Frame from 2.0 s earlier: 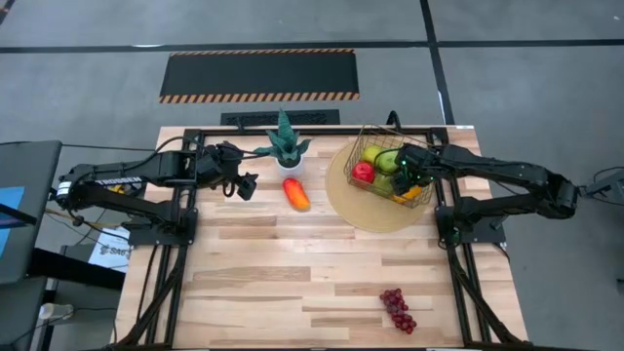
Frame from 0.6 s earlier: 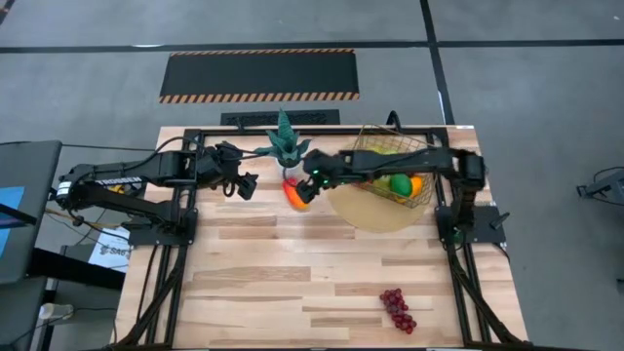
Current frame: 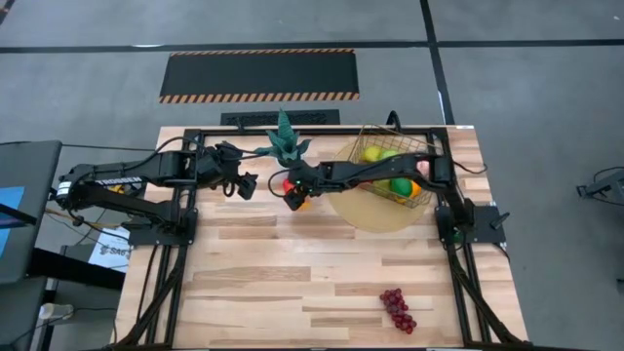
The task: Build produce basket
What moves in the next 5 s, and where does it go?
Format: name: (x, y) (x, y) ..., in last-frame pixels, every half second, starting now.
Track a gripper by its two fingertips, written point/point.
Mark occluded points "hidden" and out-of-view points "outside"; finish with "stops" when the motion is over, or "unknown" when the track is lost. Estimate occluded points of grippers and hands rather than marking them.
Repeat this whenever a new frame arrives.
red-orange mango: (296, 194) (296, 194) (301, 185) (337, 150) (387, 132) (383, 144) (375, 152) (372, 155) stops
robot's right gripper: (289, 195)/(305, 181) (292, 200)/(306, 187) (294, 201)/(302, 191) (330, 160)/(342, 152) (381, 138)/(398, 141) (372, 148)/(386, 154) (361, 156)/(375, 162) (355, 156)/(371, 161) (353, 157)/(371, 161) (359, 152)/(377, 155) (359, 149)/(378, 151)

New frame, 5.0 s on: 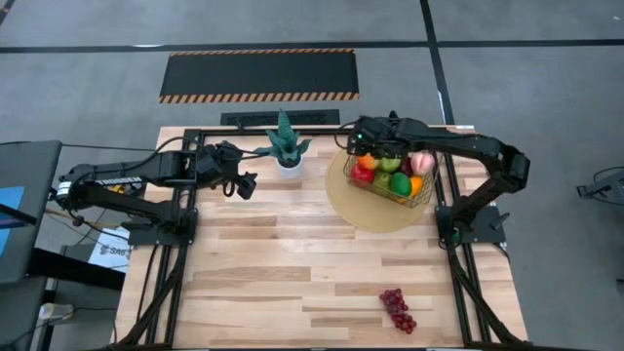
bunch of red grapes: (398, 310) (398, 310) (398, 310) (398, 310) (397, 308) (394, 296) (395, 270) (401, 222) (408, 173) (409, 157) (409, 159)
robot's left gripper: (241, 162)/(257, 174) (241, 161)/(256, 174) (241, 163)/(257, 176) (242, 164)/(257, 178) (239, 166)/(254, 179) (239, 165)/(254, 179) (239, 165)/(254, 179) (239, 164)/(254, 177) (239, 163)/(254, 176) (238, 163)/(254, 175) (238, 148)/(252, 164)
robot's right gripper: (359, 149)/(378, 151) (356, 167)/(374, 164) (380, 258)/(394, 247) (394, 309)/(411, 296) (390, 316)/(406, 304) (392, 316)/(403, 307) (392, 253)/(394, 251) (416, 176)/(419, 176) (419, 163)/(422, 163) (412, 164)/(420, 160) (406, 153)/(427, 144)

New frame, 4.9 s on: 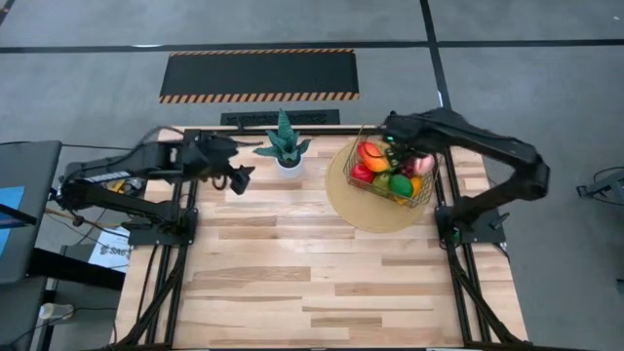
robot's left gripper: (239, 155)/(255, 169) (215, 119)/(231, 137) (190, 142)/(195, 157) (223, 173)/(228, 186) (240, 191)/(243, 204) (240, 193)/(243, 207) (242, 202)/(243, 216) stops
robot's right gripper: (406, 154)/(425, 146) (416, 159)/(430, 148) (413, 169)/(418, 156) (396, 193)/(399, 180) (394, 200)/(396, 185) (390, 205)/(394, 189) (404, 218)/(396, 199) (395, 212)/(392, 194) (393, 211)/(390, 198) stops

